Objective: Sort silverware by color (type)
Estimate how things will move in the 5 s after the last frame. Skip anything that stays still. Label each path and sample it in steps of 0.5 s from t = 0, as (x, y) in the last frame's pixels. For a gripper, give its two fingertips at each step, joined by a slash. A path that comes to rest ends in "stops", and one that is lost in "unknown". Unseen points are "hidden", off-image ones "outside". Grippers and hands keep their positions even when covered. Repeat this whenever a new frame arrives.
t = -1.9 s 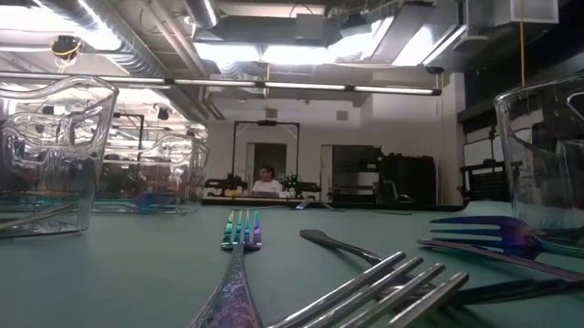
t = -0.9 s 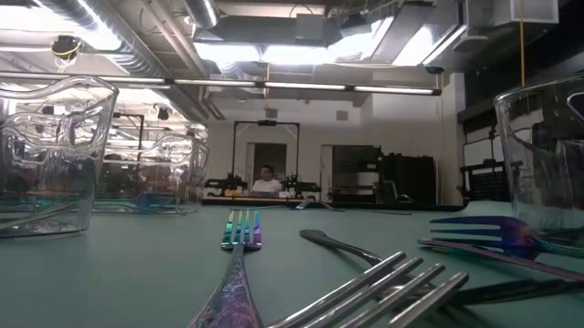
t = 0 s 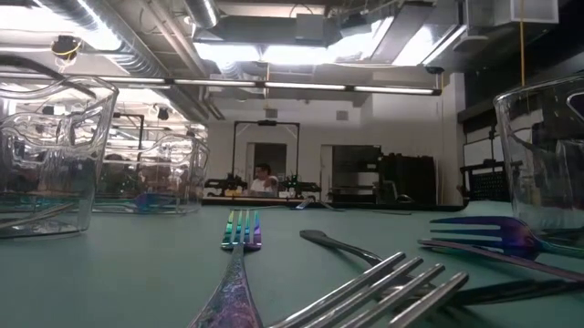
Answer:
dark metal utensil: (32, 67) (18, 130) (26, 148) (27, 192) (27, 211) stops
robot's left gripper: outside outside outside outside outside outside outside outside outside (226, 68)/(301, 29) (219, 161)/(274, 146)

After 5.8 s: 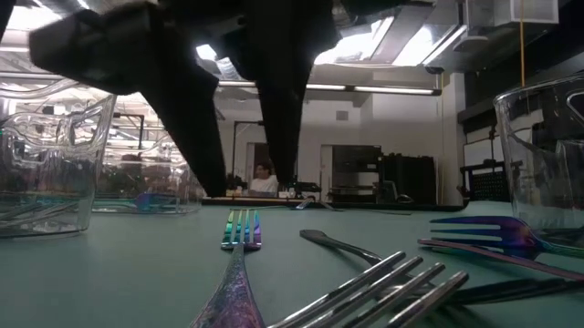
iridescent fork: (235, 272) (235, 272) (235, 272) (236, 272) (237, 272) (173, 276) (192, 213) (212, 138) (230, 82) (249, 25) (215, 43)
robot's left gripper: (217, 199)/(277, 186) (215, 201)/(268, 194) (209, 242)/(263, 239) (215, 264)/(270, 263) (233, 265)/(258, 264) (255, 262)/(257, 262) (269, 224)/(271, 223) (247, 109)/(247, 108) (274, 42)/(275, 41) (262, 17)/(262, 17) (232, 28)/(232, 28)
robot's right gripper: outside outside outside outside outside outside outside outside outside (404, 20)/(398, 21) (373, 69)/(371, 69)

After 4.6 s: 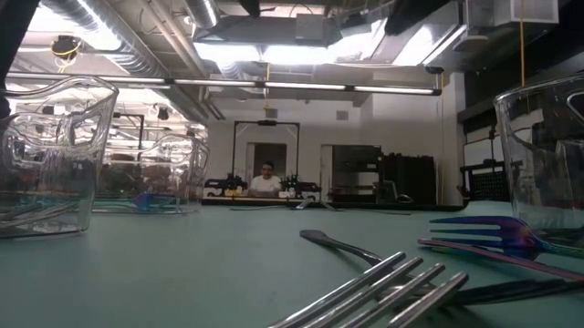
iridescent fork: (253, 14) (205, 50) (162, 99) (132, 151) (117, 175) (114, 190) (115, 193) (117, 196) stops
robot's left gripper: (257, 15)/(257, 15) (220, 39)/(220, 38) (166, 95)/(166, 95) (129, 150)/(128, 150) (119, 178)/(118, 179) (117, 187)/(115, 187) (118, 186)/(114, 188) (120, 186)/(114, 188) (126, 187)/(121, 189) (129, 187)/(125, 189) (133, 187)/(130, 189)
robot's right gripper: (393, 33)/(388, 34) (368, 73)/(366, 73) (352, 84)/(352, 85) (361, 97)/(362, 97) (366, 101)/(367, 101) (364, 101)/(366, 101) (364, 101)/(365, 101) (363, 100)/(365, 101) (349, 93)/(354, 94) (347, 155)/(354, 154) (351, 195)/(357, 194)

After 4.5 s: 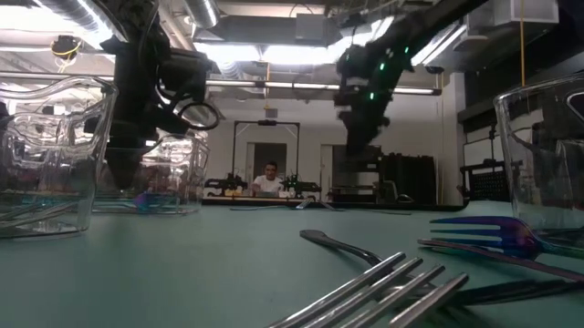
silver fork: (362, 210) (362, 210) (362, 210) (362, 210) (362, 210) (360, 210) (346, 206) (320, 186) (261, 136) (236, 110) (232, 104)
robot's left gripper: (129, 187)/(125, 189) (133, 187)/(130, 189) (133, 187)/(130, 189) (134, 187)/(131, 189) (133, 185)/(130, 186) (158, 150)/(158, 148) (177, 140)/(178, 137) (203, 129)/(206, 125) (230, 110)/(236, 102) (227, 106)/(236, 100) (227, 105)/(235, 99)
robot's right gripper: (347, 155)/(354, 154) (351, 195)/(357, 194) (354, 215)/(360, 213) (356, 216)/(357, 215) (353, 216)/(353, 216) (350, 214)/(350, 214) (336, 207)/(336, 207) (314, 191)/(314, 191) (260, 137)/(260, 137) (229, 98)/(229, 98) (228, 96)/(228, 96)

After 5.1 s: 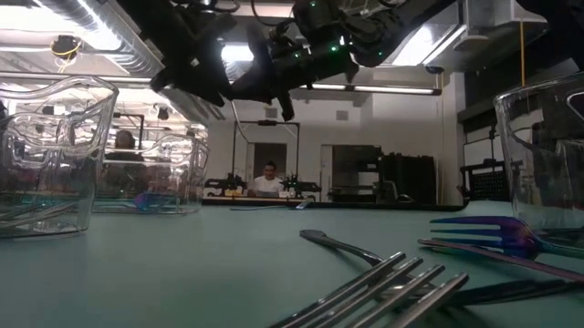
silver fork: (232, 103) (225, 68) (222, 47) (221, 36) (221, 26) (222, 27) (224, 27) (225, 24) (226, 22) (228, 17) hidden
robot's left gripper: (225, 103)/(233, 98) (206, 60)/(213, 52) (210, 40)/(217, 31) (214, 35)/(220, 26) (220, 47)/(227, 38) (218, 51)/(223, 45) (218, 51)/(219, 50) (219, 50)/(219, 49) (219, 49)/(220, 49) (219, 45)/(219, 45) (249, 42)/(249, 42)
robot's right gripper: (227, 94)/(227, 94) (224, 51)/(224, 51) (221, 38)/(221, 38) (218, 28)/(218, 28) (221, 19)/(221, 19) (226, 26)/(226, 26) (227, 28)/(227, 28) (223, 23)/(225, 29) (216, 20)/(217, 33) (233, 50)/(236, 59) (302, 60)/(305, 64)

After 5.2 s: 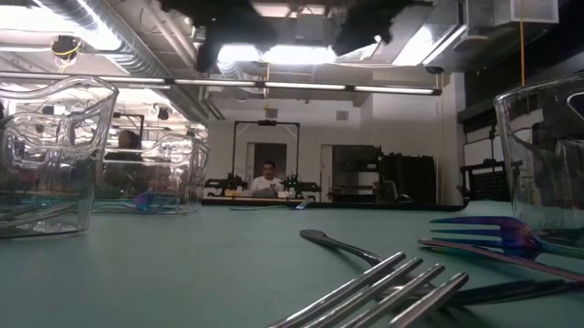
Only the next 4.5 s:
robot's left gripper: (279, 38)/(279, 38) (366, 24)/(366, 24) outside outside (571, 73)/(573, 72) (566, 92)/(568, 91) (562, 96)/(573, 87) (562, 97)/(573, 88) (562, 97)/(573, 89) outside
robot's right gripper: (330, 54)/(333, 57) (382, 47)/(385, 49) (413, 32)/(415, 35) (417, 32)/(418, 35) stops

